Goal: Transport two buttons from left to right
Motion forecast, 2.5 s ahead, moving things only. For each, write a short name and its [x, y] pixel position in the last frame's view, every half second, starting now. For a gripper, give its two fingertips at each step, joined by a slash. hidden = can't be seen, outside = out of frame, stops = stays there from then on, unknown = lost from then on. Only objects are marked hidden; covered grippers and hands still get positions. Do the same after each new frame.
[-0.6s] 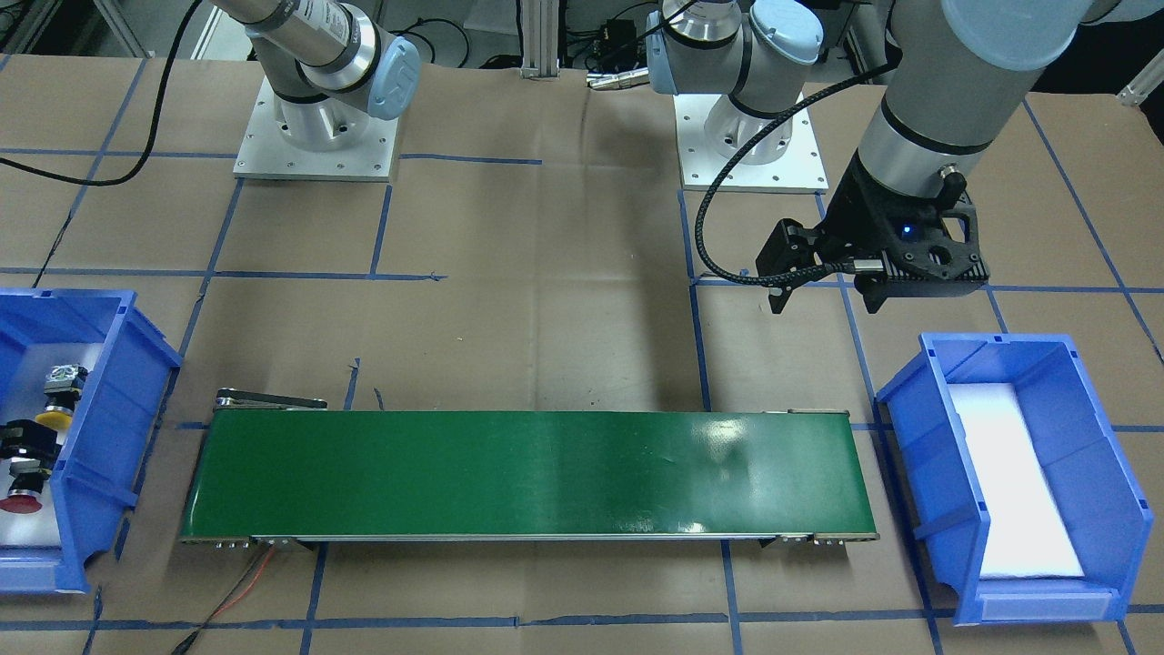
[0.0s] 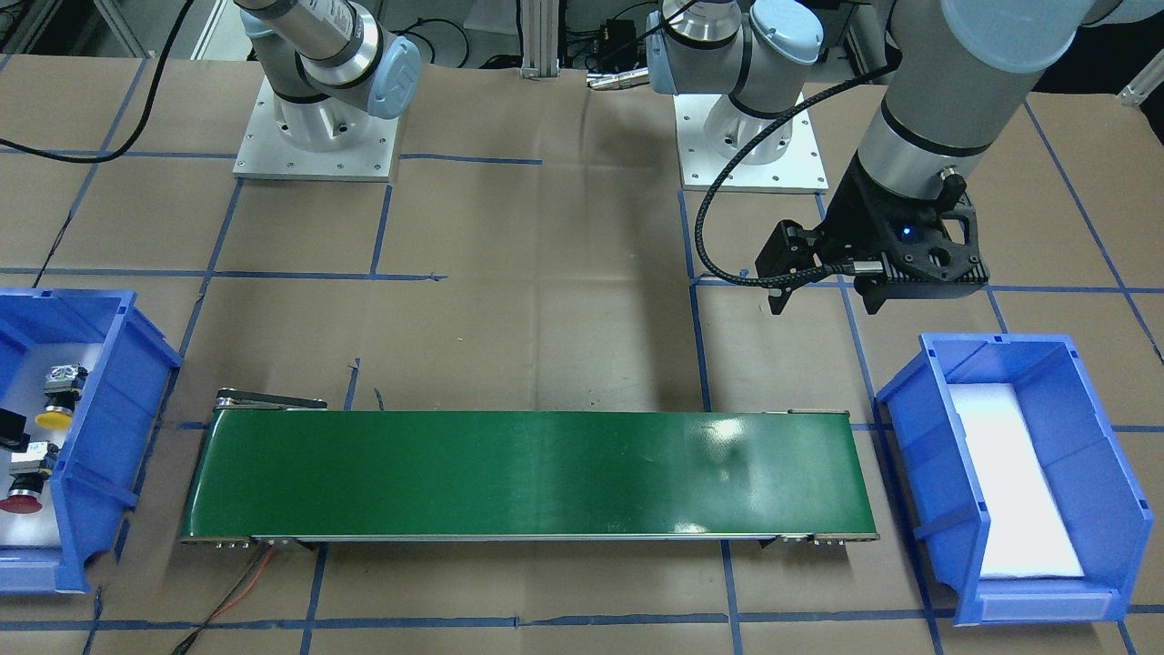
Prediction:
robot's right gripper: [23, 448]/outside [34, 385]/outside [250, 283]/[148, 283] [345, 193]/[253, 193] [354, 178]/[264, 179] [354, 181]/[265, 181]

